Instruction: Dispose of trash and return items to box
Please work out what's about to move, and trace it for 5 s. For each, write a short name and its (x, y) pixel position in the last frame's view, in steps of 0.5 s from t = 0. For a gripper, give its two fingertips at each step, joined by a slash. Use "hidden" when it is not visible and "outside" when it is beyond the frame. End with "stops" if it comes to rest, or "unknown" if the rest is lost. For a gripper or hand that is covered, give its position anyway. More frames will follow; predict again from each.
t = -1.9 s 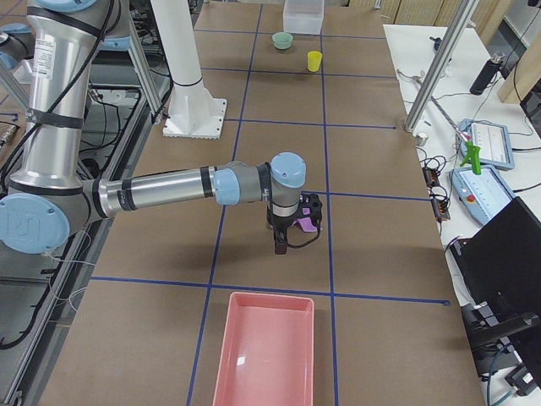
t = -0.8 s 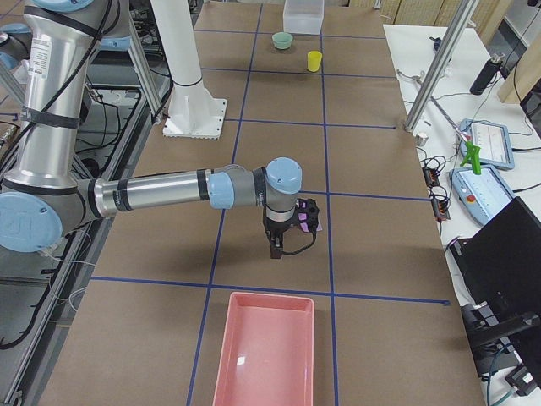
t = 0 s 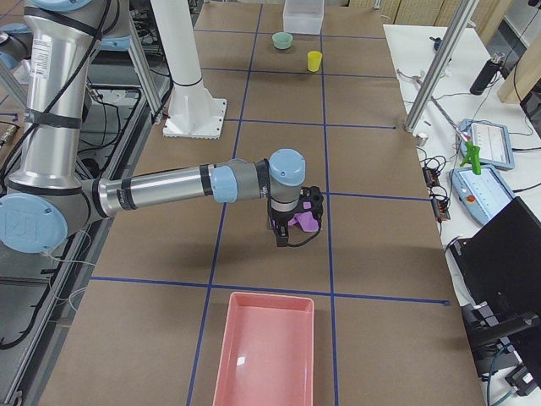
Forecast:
pale green bowl: (282, 41) (282, 41) (282, 41) (282, 41) (282, 41) (283, 39) (284, 35) (287, 25) (295, 8) (301, 7) (304, 8)
robot's left gripper: outside/(290, 2) (291, 9)/(290, 15) (286, 30)/(285, 37) (282, 39)/(282, 47) (280, 43)/(281, 51) (280, 48)/(281, 53) (280, 48)/(280, 48) (289, 26)/(289, 26) (301, 3)/(301, 3) (306, 3)/(305, 3) (304, 7)/(304, 7)
robot's right gripper: (278, 217)/(280, 244) (278, 212)/(281, 238) (278, 212)/(281, 238) (280, 211)/(284, 237) (280, 213)/(283, 239) (280, 214)/(283, 241) (281, 214)/(284, 241) (286, 211)/(290, 237) (296, 191)/(300, 215) (298, 182)/(302, 204) (296, 186)/(299, 206)

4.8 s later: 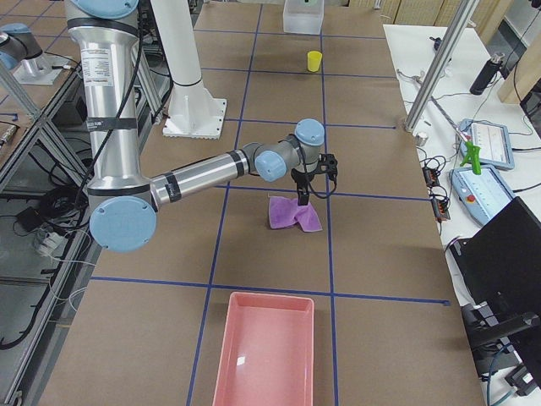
purple cloth: (294, 213) (294, 213) (294, 213) (294, 213) (294, 217) (296, 242) (288, 277) (277, 314) (266, 351) (264, 360) (264, 360)
robot's left gripper: (305, 6)/(305, 6) (303, 8)/(303, 8) (303, 8)/(303, 8) (304, 6)/(303, 10) (305, 2)/(303, 10) (305, 2)/(303, 10) (305, 2)/(304, 10) (306, 1)/(305, 10) (309, 8)/(310, 14) (304, 34)/(307, 41) (308, 46)/(312, 53)
robot's right gripper: (298, 184)/(301, 205) (294, 187)/(297, 207) (292, 194)/(296, 213) (292, 200)/(295, 217) (297, 207)/(297, 208) (302, 223)/(302, 224) (280, 289)/(280, 289) (264, 335)/(264, 336) (261, 332)/(264, 351) (276, 294)/(281, 329) (291, 253)/(295, 283)

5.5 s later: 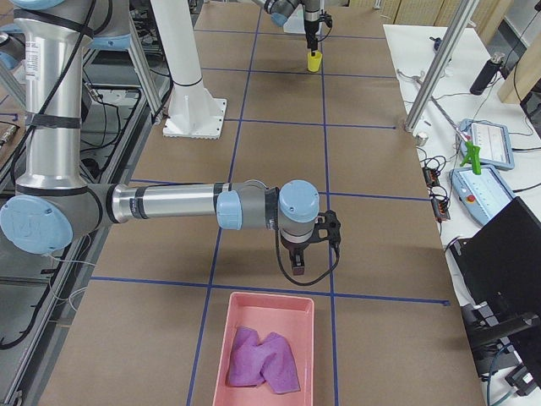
yellow cup: (314, 61) (314, 61) (316, 45) (314, 27) (309, 9) (305, 2) (300, 3) stops
robot's left gripper: (308, 52)/(312, 59) (308, 58)/(309, 61) (310, 52)/(311, 52) (312, 24)/(312, 24) (307, 4)/(307, 4) outside (298, 1)/(298, 1) (298, 1)/(298, 1) (296, 1)/(296, 1) outside/(297, 3) outside
robot's right gripper: (292, 239)/(296, 269) (292, 237)/(296, 266) (292, 236)/(296, 266) (293, 232)/(298, 261) (294, 230)/(298, 258) (294, 230)/(298, 258) (293, 231)/(297, 259) (293, 231)/(297, 259) (293, 230)/(297, 258) (293, 230)/(297, 258) (294, 222)/(298, 250)

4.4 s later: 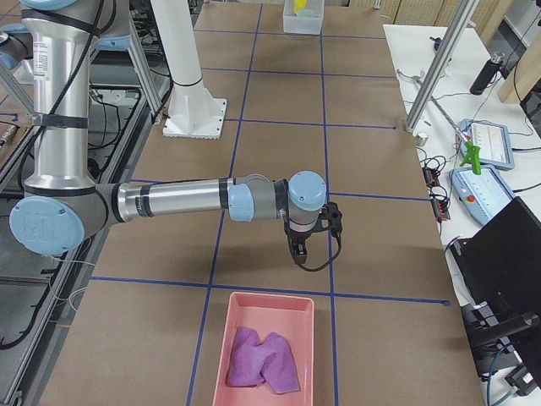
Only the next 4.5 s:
robot's left gripper: outside/(297, 3) outside outside outside outside/(301, 5) stops
robot's right gripper: (293, 230)/(297, 258) (294, 225)/(297, 253) (295, 218)/(298, 246) (292, 223)/(294, 251) (297, 220)/(299, 248) (298, 219)/(300, 247) (296, 222)/(300, 249) (294, 224)/(299, 250) (292, 225)/(298, 252) (292, 228)/(297, 255)

